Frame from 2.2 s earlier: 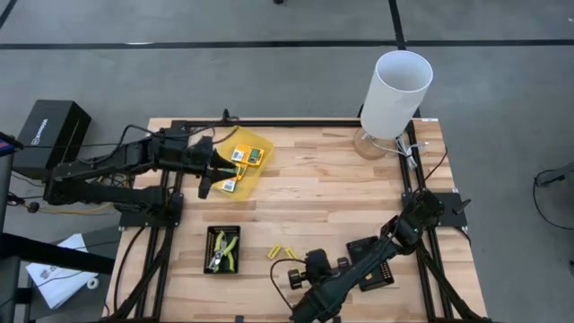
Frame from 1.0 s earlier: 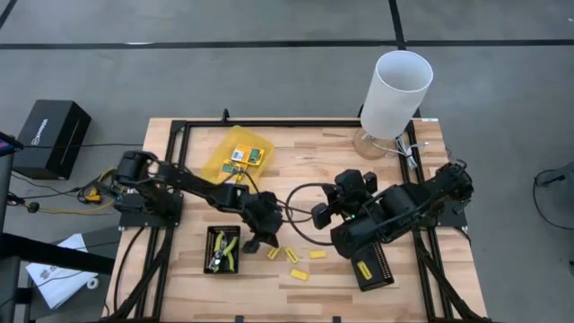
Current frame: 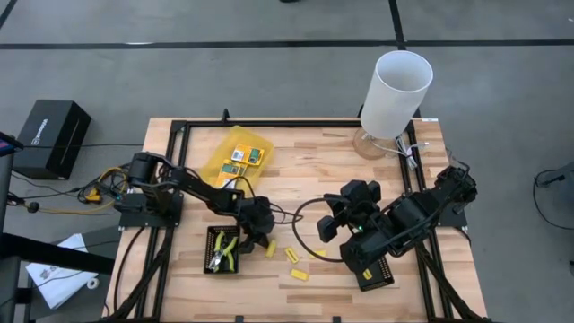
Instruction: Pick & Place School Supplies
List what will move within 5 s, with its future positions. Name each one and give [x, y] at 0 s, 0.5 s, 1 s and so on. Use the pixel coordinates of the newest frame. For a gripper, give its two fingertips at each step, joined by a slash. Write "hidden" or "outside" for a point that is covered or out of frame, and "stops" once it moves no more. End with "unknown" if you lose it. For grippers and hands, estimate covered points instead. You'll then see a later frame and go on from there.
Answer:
robot's left gripper: [268, 248]/[268, 248] [270, 247]/[270, 247] [275, 252]/[275, 252] [275, 252]/[275, 252] [276, 251]/[276, 251] [279, 253]/[279, 253] [277, 251]/[277, 251] [272, 252]/[272, 252] [272, 252]/[272, 252] [269, 250]/[269, 250] [259, 244]/[259, 244]

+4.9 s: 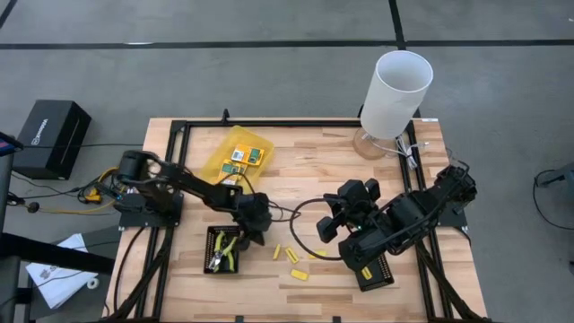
robot's left gripper: [263, 245]/[263, 245] [246, 231]/[245, 233] [231, 214]/[230, 218] [222, 209]/[222, 213] stops
robot's right gripper: [324, 194]/[324, 194] [321, 196]/[321, 196] [288, 196]/[289, 193] [285, 223]/[283, 219] [283, 235]/[276, 229] [281, 244]/[275, 239] [281, 251]/[274, 245] [281, 255]/[275, 250] stops

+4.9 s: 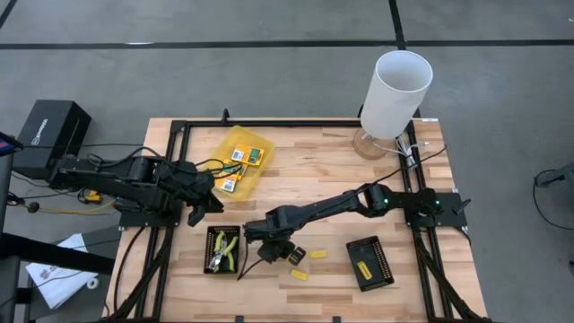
robot's left gripper: [223, 208]/[223, 211] [223, 207]/[223, 211] [224, 203]/[224, 207] [224, 203]/[224, 207] [224, 205]/[223, 209] [224, 204]/[224, 209] [224, 205]/[224, 209] [224, 204]/[224, 208] [224, 203]/[224, 207] [224, 203]/[224, 207] [233, 198]/[232, 202]
robot's right gripper: [281, 256]/[275, 251] [272, 244]/[272, 243] [286, 220]/[286, 219] [305, 237]/[306, 235] [323, 275]/[325, 275] [348, 279]/[350, 279] [355, 257]/[357, 257] [359, 249]/[360, 249] [362, 257]/[366, 256] [358, 258]/[370, 255] [313, 239]/[319, 232]

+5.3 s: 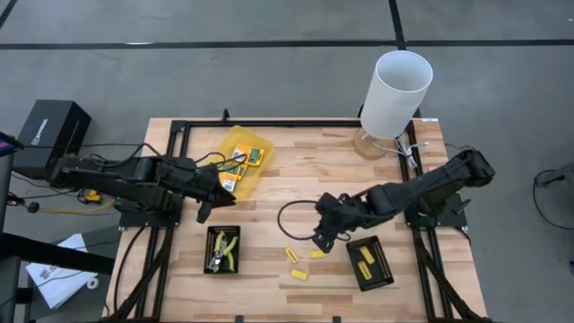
robot's left gripper: [235, 200]/[235, 204] [252, 209]/[253, 212] [253, 204]/[253, 208] [252, 197]/[253, 201] stops
robot's right gripper: [314, 231]/[319, 224] [316, 250]/[316, 250] [310, 260]/[310, 260] [311, 251]/[311, 251] [317, 247]/[317, 247] [321, 254]/[321, 254] stops

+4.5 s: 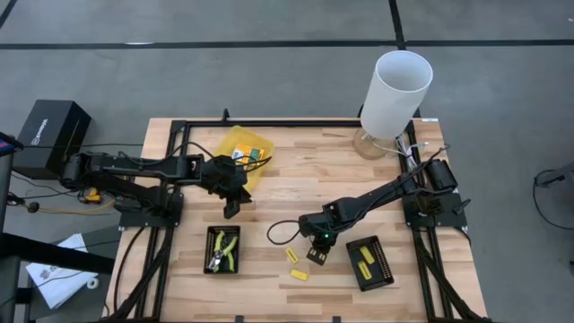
robot's left gripper: [251, 198]/[251, 201] [251, 198]/[251, 201] [251, 193]/[251, 197] [248, 197]/[249, 200] [246, 190]/[246, 194] [243, 190]/[243, 194] [241, 193]/[241, 196] stops
robot's right gripper: [317, 253]/[317, 253] [320, 252]/[320, 252] [317, 240]/[317, 240] [310, 226]/[310, 226] [308, 216]/[308, 215] [317, 258]/[324, 251] [311, 254]/[318, 245] [315, 254]/[321, 244] [314, 250]/[320, 241] [313, 248]/[319, 238] [308, 253]/[314, 244]

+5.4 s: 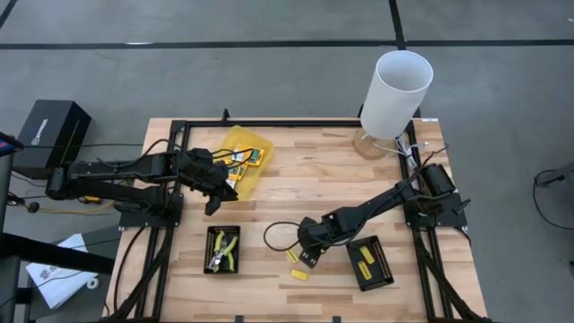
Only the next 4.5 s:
robot's left gripper: [237, 195]/[237, 199] [237, 195]/[237, 199] [238, 192]/[238, 196] [241, 190]/[241, 194] [241, 190]/[241, 194] [242, 190]/[242, 194] [254, 199]/[253, 203] [273, 189]/[273, 192] [273, 220]/[272, 224] [283, 234]/[283, 235]
robot's right gripper: [309, 253]/[314, 245] [313, 246]/[314, 245] [319, 229]/[320, 228] [367, 252]/[368, 251] [361, 274]/[362, 273] [359, 271]/[370, 263] [321, 211]/[325, 208] [296, 193]/[298, 190] [303, 163]/[303, 160] [336, 147]/[337, 143]

